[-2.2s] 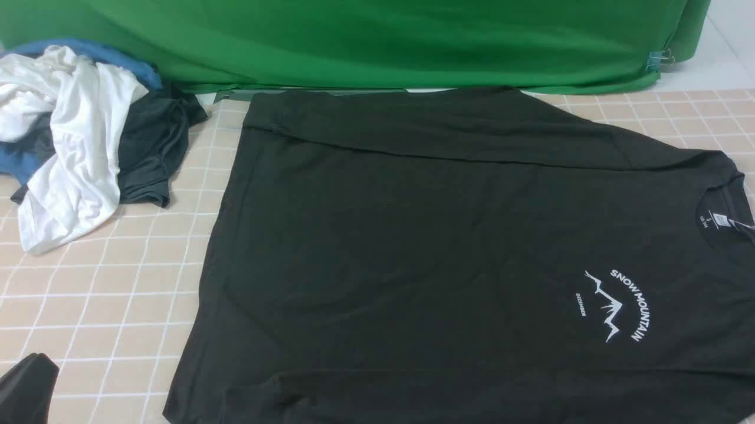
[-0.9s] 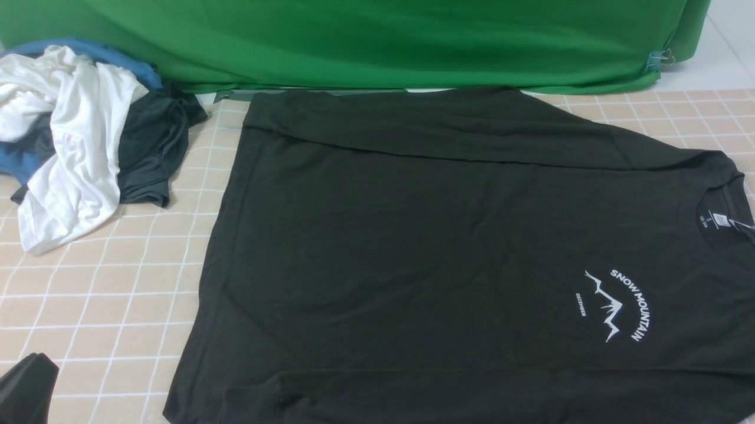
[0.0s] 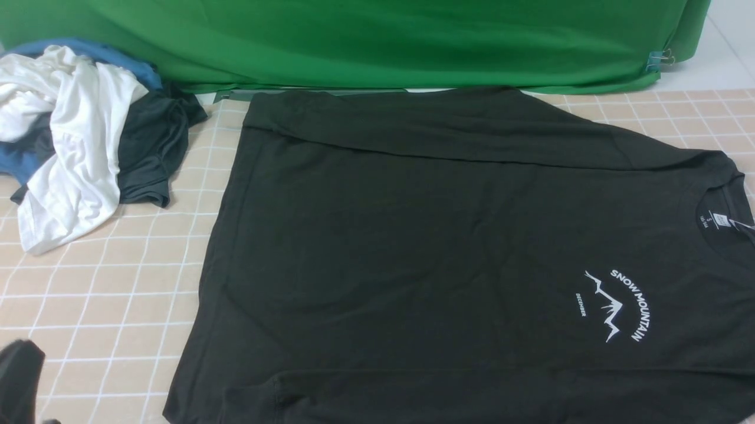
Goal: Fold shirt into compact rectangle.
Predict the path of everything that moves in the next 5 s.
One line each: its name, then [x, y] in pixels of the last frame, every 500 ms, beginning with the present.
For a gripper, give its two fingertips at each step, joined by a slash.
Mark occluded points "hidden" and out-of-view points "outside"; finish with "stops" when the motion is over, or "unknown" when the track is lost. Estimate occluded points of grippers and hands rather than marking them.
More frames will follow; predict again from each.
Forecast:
robot's left gripper: [23, 355]/[25, 354] [14, 325]/[14, 324] outside [161, 367]/[163, 366] [221, 406]/[225, 405] [214, 394]/[258, 382] [228, 400]/[265, 389] [228, 409]/[263, 400] [210, 420]/[263, 410] [220, 393]/[275, 400] [239, 407]/[290, 414]

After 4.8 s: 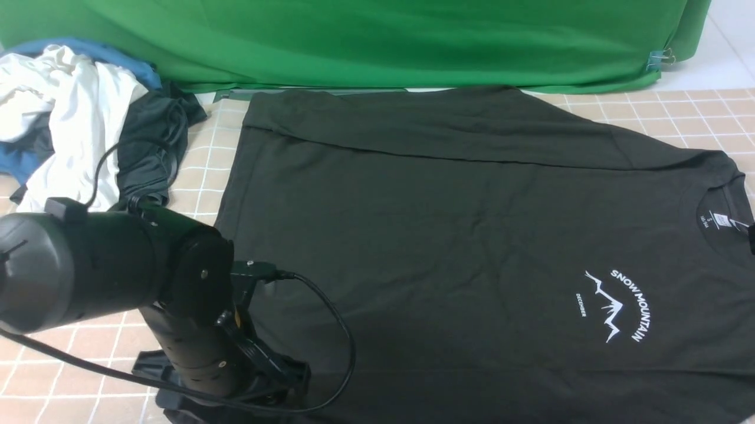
dark long-sleeve shirt: [467, 266] [467, 266] [467, 266] [462, 259] [453, 251] stops
robot's left gripper: [221, 411]/[275, 418] [259, 415]/[279, 417] [289, 320]/[291, 320] [259, 138]/[261, 138] [270, 197]/[273, 196] [199, 101]/[242, 82] [223, 95]/[261, 82] [245, 124]/[278, 110] [256, 116]/[269, 110] [257, 105]/[259, 104] [246, 118]/[269, 108]

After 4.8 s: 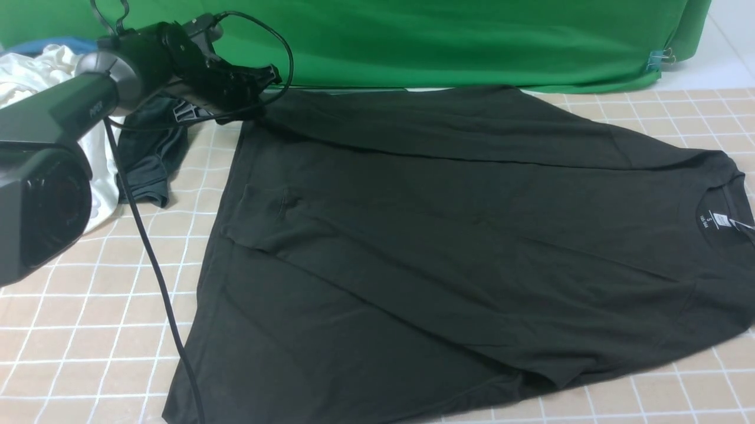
robot's left gripper: [252, 110]/[261, 107] [245, 122]/[272, 112] [252, 117]/[258, 115] [243, 114]/[269, 105] [259, 118]/[262, 118] [259, 107]/[266, 105] [254, 114]/[273, 109] [252, 98]/[269, 93] [262, 108]/[264, 107] [255, 65]/[257, 64] [224, 49]/[225, 48]

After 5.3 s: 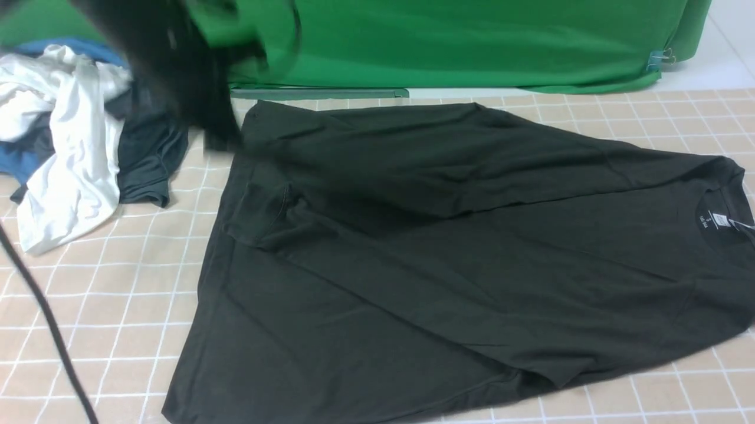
robot's left gripper: [227, 150]/[230, 149] [200, 244]/[202, 244] [174, 251]/[212, 244] [139, 406]/[205, 389] outside/[212, 410] [174, 389]/[220, 375] [178, 402]/[207, 394] [202, 387]/[204, 386] [179, 395]/[223, 381] outside/[216, 411] [168, 417]/[228, 398]
robot's right gripper: outside outside outside [738, 345]/[741, 344] [734, 337]/[737, 336] stops

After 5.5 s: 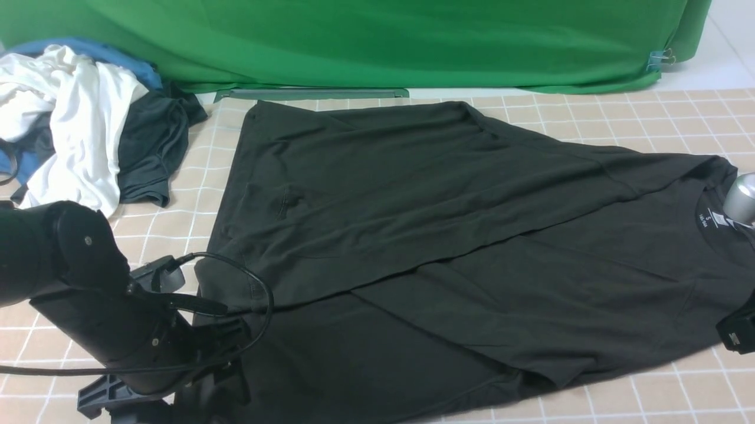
dark long-sleeve shirt: [451, 258] [452, 258] [456, 255] [456, 254] [457, 253] [462, 255] [477, 284] [485, 287] [487, 263] [489, 239] [490, 229]
robot's left gripper: [186, 421]/[244, 397] [214, 391]/[224, 387] [204, 346]/[206, 346] [203, 346]/[205, 345] [203, 344]/[205, 343] [202, 343]/[204, 342] [185, 369]/[187, 369] [213, 315]/[215, 314] [269, 170]/[271, 169] [288, 158]/[290, 158] [270, 145]/[281, 140]
robot's right gripper: [733, 334]/[736, 334] [733, 338]/[736, 337] [732, 341]/outside [727, 343]/outside [707, 317]/[751, 323] [721, 325]/[726, 326] outside outside outside outside [717, 221]/outside

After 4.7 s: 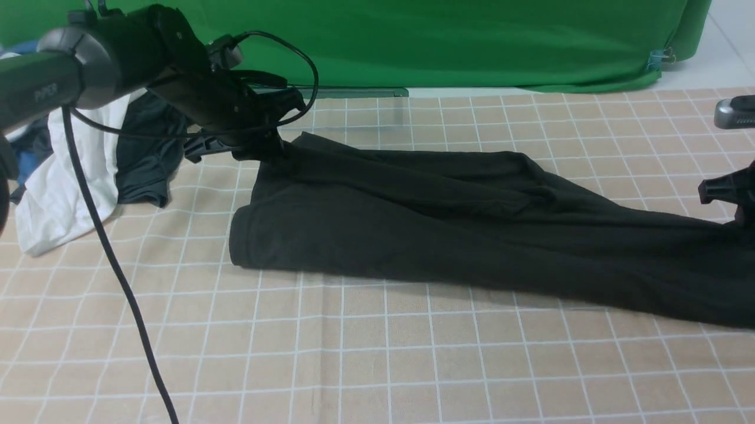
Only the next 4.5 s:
robot's left gripper: [278, 153]/[279, 153] [250, 123]/[282, 109] [237, 97]/[282, 82] [238, 97]/[280, 84] [237, 98]/[279, 85] [249, 147]/[274, 139] [292, 203]/[292, 203] [319, 101]/[319, 101] [312, 49]/[314, 48] [299, 52]/[300, 51]
robot's right gripper: [742, 223]/outside [668, 188]/[714, 180] [535, 208]/[570, 194] [536, 190]/[539, 188] [538, 165]/[546, 163] [562, 100]/[576, 95] [608, 93]/[610, 92] [582, 177]/[584, 176] [513, 237]/[517, 236] [483, 150]/[488, 149]

